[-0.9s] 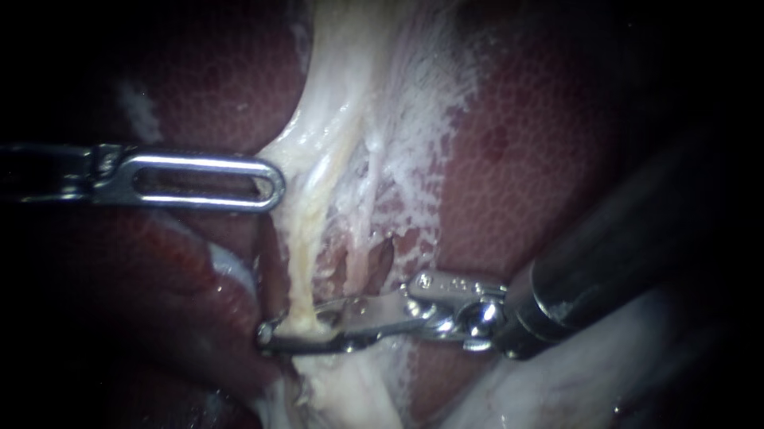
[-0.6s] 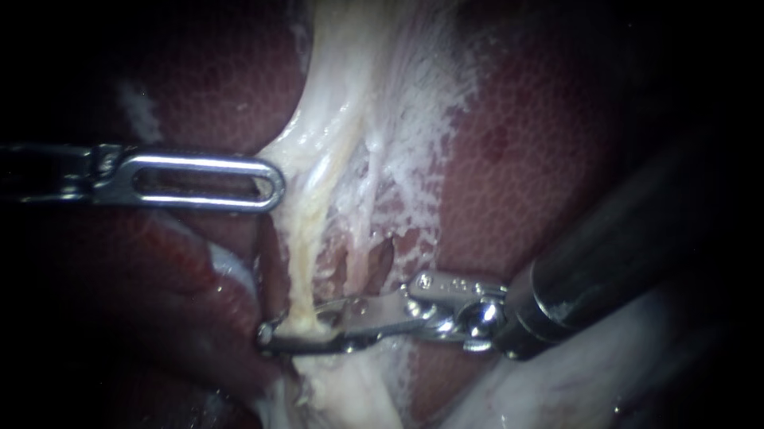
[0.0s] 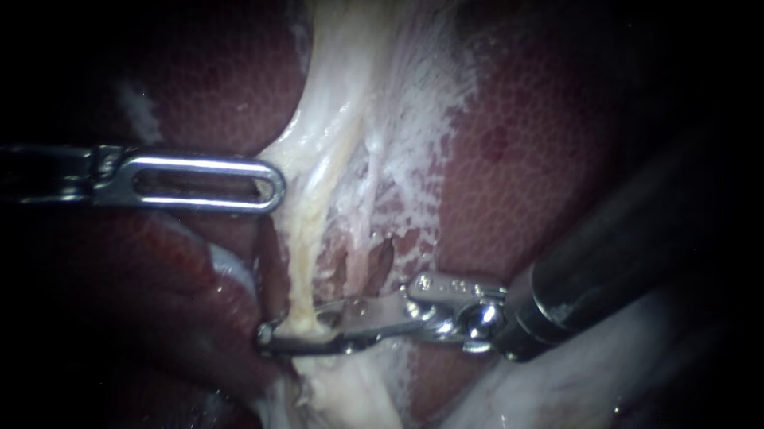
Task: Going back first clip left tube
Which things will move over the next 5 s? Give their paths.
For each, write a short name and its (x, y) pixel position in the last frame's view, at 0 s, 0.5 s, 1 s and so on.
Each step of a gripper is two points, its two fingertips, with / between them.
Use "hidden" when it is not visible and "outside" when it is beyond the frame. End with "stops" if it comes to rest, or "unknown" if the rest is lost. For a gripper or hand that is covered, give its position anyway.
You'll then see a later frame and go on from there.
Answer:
white plastic clip: (298, 330) (299, 328) (296, 328) (296, 327) (298, 327) (315, 326) (323, 324) (327, 323) (327, 327) (329, 328) (336, 329)
pale gallbladder neck with yellowish duct: (325, 155) (327, 153) (326, 152) (327, 152) (328, 151) (333, 149) (334, 148) (334, 148) (335, 148) (336, 151) (345, 158)
left gripper: (284, 186)/(277, 189) (286, 182)/(279, 186) (286, 182)/(279, 186) (286, 181)/(279, 185) (286, 180)/(279, 184) (288, 177)/(281, 181) (289, 176)/(282, 180) (289, 176)/(282, 180) (289, 177)/(282, 181) (291, 181)/(284, 184) (310, 197)/(303, 200)
right gripper: (261, 330)/(261, 346) (268, 319)/(270, 379) (264, 318)/(266, 384) (264, 317)/(267, 386) (266, 316)/(270, 386) (272, 308)/(278, 377) (279, 300)/(285, 369) (314, 280)/(320, 352) (385, 245)/(395, 321) (461, 200)/(473, 287) (475, 195)/(487, 284)

